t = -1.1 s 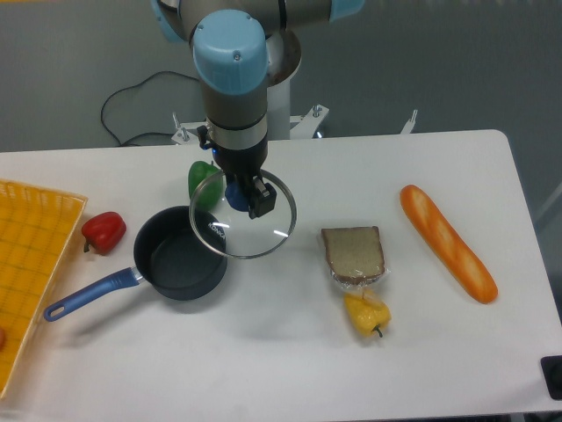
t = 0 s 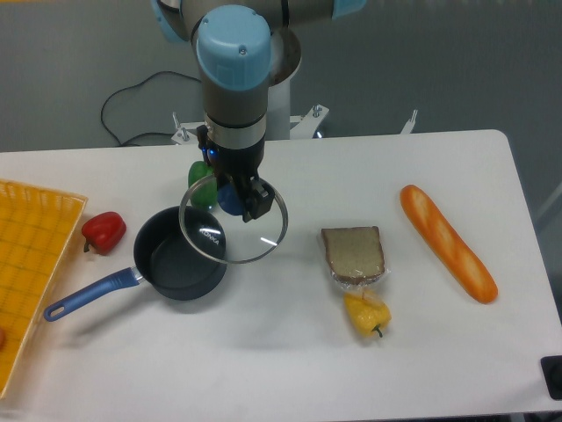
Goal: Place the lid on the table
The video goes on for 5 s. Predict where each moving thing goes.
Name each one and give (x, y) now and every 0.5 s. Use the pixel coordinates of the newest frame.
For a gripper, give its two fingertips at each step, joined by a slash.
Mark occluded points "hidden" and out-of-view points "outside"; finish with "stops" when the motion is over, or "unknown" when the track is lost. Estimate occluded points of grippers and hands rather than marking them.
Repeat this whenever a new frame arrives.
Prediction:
glass lid with blue knob: (234, 218) (229, 229) (230, 253) (233, 276) (245, 297) (254, 307) (259, 311) (256, 313) (253, 314) stops
gripper: (247, 216)/(226, 192) (243, 223)/(219, 202) (240, 250)/(212, 232) (252, 269)/(224, 252) (261, 292)/(234, 275) (270, 302)/(244, 286) (274, 309)/(249, 292) (272, 311)/(247, 294) (267, 313)/(243, 296) (264, 315)/(239, 297) (267, 317)/(236, 295)

